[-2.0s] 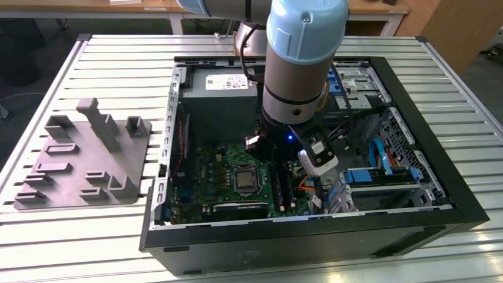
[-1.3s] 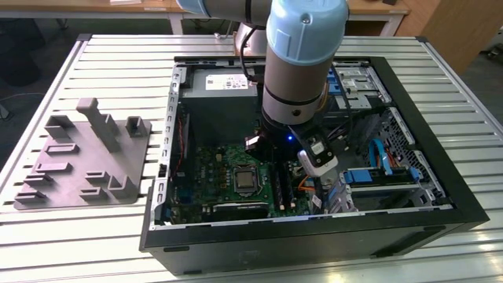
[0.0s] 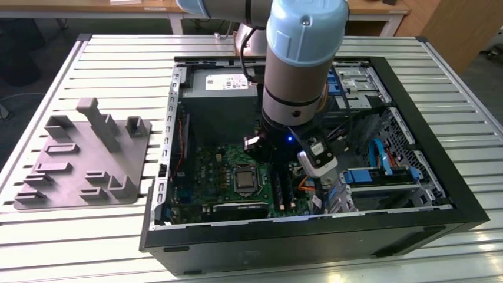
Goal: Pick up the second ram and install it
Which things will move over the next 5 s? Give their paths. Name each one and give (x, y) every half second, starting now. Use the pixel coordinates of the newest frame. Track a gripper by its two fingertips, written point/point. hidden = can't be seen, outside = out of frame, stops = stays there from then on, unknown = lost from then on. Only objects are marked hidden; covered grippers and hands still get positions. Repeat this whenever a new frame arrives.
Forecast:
gripper: (284, 171)/(276, 172) (284, 169)/(277, 169) (285, 165)/(277, 165) (286, 162)/(278, 162) (286, 160)/(278, 160) (286, 159)/(279, 160) (286, 159)/(279, 160) (284, 159)/(281, 159) (283, 159)/(282, 159) stops

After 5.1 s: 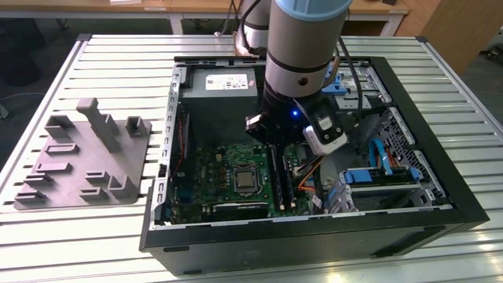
gripper: (282, 155)/(282, 155) (282, 153)/(282, 153) (282, 150)/(281, 150) (281, 148)/(281, 148) (280, 147)/(280, 147) stops

